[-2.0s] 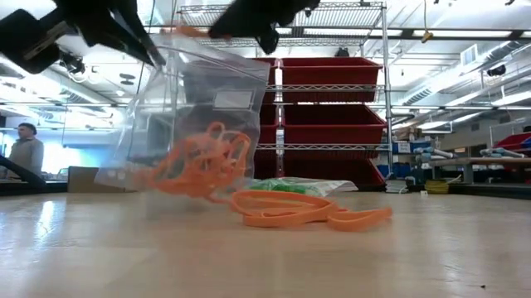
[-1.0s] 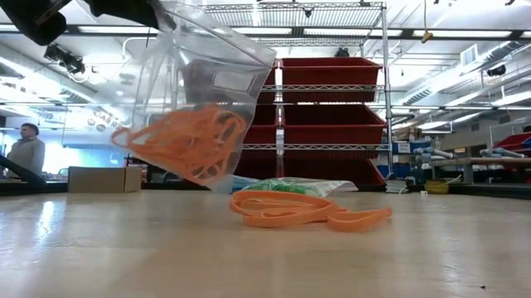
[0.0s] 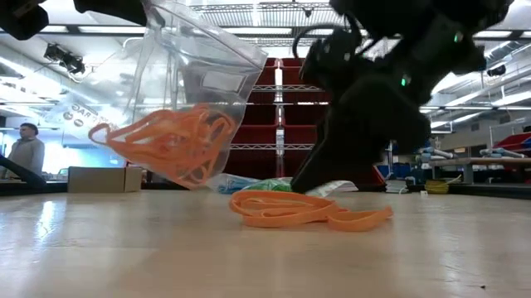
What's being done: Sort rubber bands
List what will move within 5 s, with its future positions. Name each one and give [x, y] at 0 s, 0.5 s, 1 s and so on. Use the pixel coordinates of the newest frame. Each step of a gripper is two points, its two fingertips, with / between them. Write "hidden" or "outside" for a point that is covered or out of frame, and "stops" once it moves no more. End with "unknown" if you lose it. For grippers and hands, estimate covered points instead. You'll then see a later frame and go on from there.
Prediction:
clear zip bag of orange rubber bands: [171, 98] [169, 96] [170, 95] [173, 91] [173, 88] [176, 83] [177, 81] [179, 79] [180, 77] [182, 74] [183, 74]
orange rubber band: [178, 122] [173, 122] [173, 121] [176, 116] [173, 109] [183, 105] [184, 102] [184, 100] [184, 99] [188, 95] [189, 94]
orange rubber band: [275, 201] [275, 201] [304, 110] [254, 12] [226, 33] [218, 39] [232, 62] [234, 69] stops
orange rubber band: [267, 203] [267, 203] [270, 177] [274, 201] stops
robot's left gripper: [161, 24]/[161, 24] [161, 24]/[161, 24] [161, 24]/[161, 24] [165, 15]/[165, 15] [169, 7]/[169, 7] outside outside outside outside outside outside
robot's right gripper: [294, 187]/[293, 182] [292, 215]/[292, 214] [315, 94]/[315, 94] [265, 16]/[265, 16] [225, 33]/[225, 33] [226, 30]/[225, 36] [252, 15]/[251, 25] [318, 55]/[313, 59] [317, 151]/[316, 149] [294, 178]/[294, 178] [272, 217]/[274, 216]

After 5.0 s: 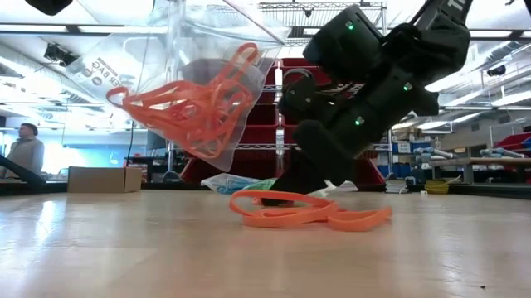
clear zip bag of orange rubber bands: [183, 74] [183, 74] [183, 73] [179, 71] [180, 70] [183, 70] [183, 70] [183, 68] [183, 66] [183, 66] [149, 65]
orange rubber band: [189, 94] [189, 94] [189, 94] [180, 91] [182, 92] [184, 92] [185, 91] [185, 90] [184, 88] [185, 88] [138, 89]
orange rubber band: [235, 69] [235, 69] [235, 68] [225, 67] [229, 66] [233, 65] [234, 63] [235, 61] [236, 59] [236, 59] [199, 79]
orange rubber band: [272, 201] [305, 159] hidden [229, 21] [218, 62] [216, 72] [217, 70] [218, 68] [217, 66] [217, 69] [168, 89]
orange rubber band: [359, 219] [359, 219] [359, 219] [359, 219] [359, 219] [359, 219] [359, 219] [349, 183] [332, 123] hidden [200, 58]
robot's right gripper: [272, 217]/[274, 216] [298, 162]/[298, 162] outside [226, 13]/[226, 13] [226, 11]/[225, 20] [308, 8]/[303, 19] [374, 168]/[362, 168] [371, 239]/[361, 233] [355, 131]/[355, 131] outside [236, 59]/[236, 59]

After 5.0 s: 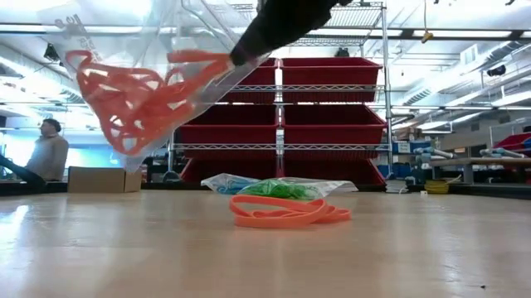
clear zip bag of orange rubber bands: [149, 65] [174, 69] [179, 68] [177, 69] [181, 66] [182, 65] stops
orange rubber band: [138, 89] [170, 93] [178, 91] [173, 92] [179, 89] [181, 88] [179, 89] [181, 88] stops
orange rubber band: [199, 79] [222, 68] [231, 63] [226, 64] [234, 58] [238, 55] [237, 56] [238, 54] stops
orange rubber band: [168, 89] [201, 82] [211, 80] [205, 82] [212, 80] [216, 79] [214, 80] [214, 79] stops
orange rubber band: [200, 58] [190, 70] [189, 71] [181, 73] stops
orange rubber band: [278, 208] [278, 208] [278, 208] [278, 208] [277, 209] [275, 212] [277, 211] [292, 201] [346, 146] [359, 91] [381, 139]
orange rubber band: [282, 216] [282, 216] [282, 216] [282, 216] [282, 216] [280, 217] [281, 217] [297, 206] [350, 154] [357, 105] [385, 153]
orange rubber band: [304, 215] [304, 215] [304, 215] [304, 215] [304, 215] [302, 214] [302, 214] [313, 210] [348, 194] [347, 210] [347, 210]
robot's right gripper: [236, 59]/[236, 59] outside [321, 12]/[313, 23] [312, 121]/[310, 128] [264, 183]/[264, 184] [264, 212]/[264, 212] [272, 185]/[270, 187] [278, 221]/[277, 220] [339, 130]/[339, 130] [348, 79]/[348, 79] [371, 123]/[371, 123]

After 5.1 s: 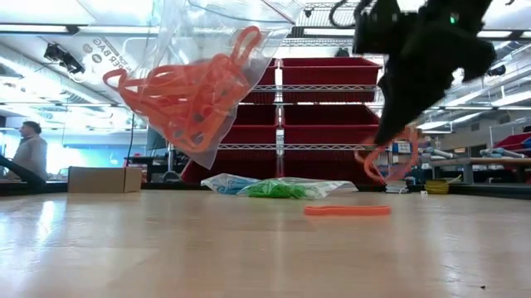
orange rubber band: [241, 54] [239, 53] [240, 53] [240, 53] [240, 53] [240, 53] [242, 49] [245, 45] stops
orange rubber band: [219, 79] [217, 79] [217, 79] [217, 79] [217, 79] [217, 79] [219, 74] [222, 70] stops
orange rubber band: [385, 149] [393, 200] [392, 200] [385, 193] [364, 172] [366, 203] [362, 202] [352, 159] [352, 120] [359, 102] [314, 2]
orange rubber band: [390, 162] [400, 203] [400, 203] [394, 197] [370, 179] [365, 205] [360, 204] [348, 172] [364, 170] [400, 201] [400, 201]
robot's right gripper: [376, 140]/[376, 140] [391, 193]/[389, 191] [378, 195]/[376, 192] [361, 207]/[361, 205] [348, 133]/[348, 133] [374, 131]/[374, 134] [372, 184]/[374, 184] [353, 192]/[354, 192] [336, 65]/[336, 65] [347, 90]/[347, 90] outside

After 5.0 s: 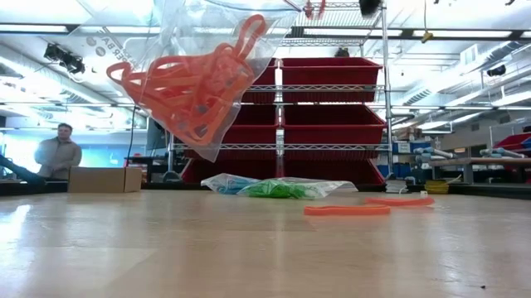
clear zip bag of orange rubber bands: [187, 55] [189, 50] [186, 52] [184, 53] [185, 51] [186, 49] [185, 41] [184, 30] [184, 19] [191, 17] [200, 18]
orange rubber band: [189, 78] [192, 72] [186, 74] [183, 76] [184, 74] [185, 71] [184, 62] [181, 48] [179, 37] [189, 36] [201, 37]
orange rubber band: [246, 42] [250, 36] [245, 39] [241, 41] [243, 38] [245, 35] [246, 28] [246, 18] [241, 11] [246, 11] [255, 13]
orange rubber band: [222, 68] [226, 61] [221, 64] [216, 66] [217, 63] [219, 60] [219, 52] [218, 41] [215, 30] [223, 28] [234, 28]
orange rubber band: [187, 64] [189, 58] [185, 59] [181, 60] [182, 58] [183, 56] [183, 47] [183, 33] [182, 21] [191, 20] [201, 21]
orange rubber band: [314, 2] hidden hidden hidden hidden [241, 2] [240, 3] [237, 4] [225, 5] [219, 10] [219, 12]
robot's right gripper: outside outside outside outside outside outside outside outside outside outside [412, 147]/[407, 145]

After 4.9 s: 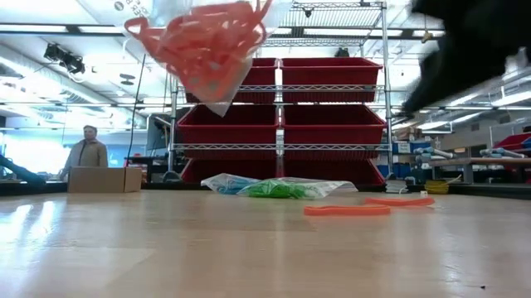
clear zip bag of orange rubber bands: [201, 18] [198, 18] [205, 13] [206, 12] [203, 12] [189, 10] [188, 10] [200, 11] [204, 10] [203, 10] [199, 10]
orange rubber band: [202, 37] [197, 37] [206, 31] [207, 29] [204, 29] [187, 28] [185, 29] [200, 29] [205, 27] [203, 27] [199, 28]
orange rubber band: [256, 13] [253, 14] [257, 6] [259, 4] [256, 4] [244, 9] [243, 8] [253, 4] stops
orange rubber band: [235, 28] [231, 28] [237, 21] [239, 18] [236, 18] [220, 21] [219, 21] [232, 19] [236, 17] [235, 17] [231, 18]
orange rubber band: [202, 21] [198, 21] [203, 15] [205, 12] [202, 12] [187, 13] [185, 14] [198, 13] [202, 12] [200, 12] [196, 12]
orange rubber band: [220, 12] [217, 12] [222, 6] [223, 4] [220, 4] [209, 6] [207, 7] [216, 5] [220, 3] [218, 4] [214, 4]
orange rubber band: [400, 201] [400, 201] [392, 201] [358, 81] hidden hidden hidden [212, 2] [215, 2] [213, 2] [210, 2]
orange rubber band: [347, 210] [347, 210] [347, 210] [347, 210] [347, 210] [347, 210] [347, 210] [347, 210] [347, 210] [344, 172] [334, 77]
robot's right gripper: [403, 107]/[396, 107] [429, 203]/[423, 199] [387, 220]/[387, 219] [359, 90]/[359, 90] outside outside outside outside [372, 134]/[363, 133] [367, 235]/[359, 227] [346, 140]/[346, 140]

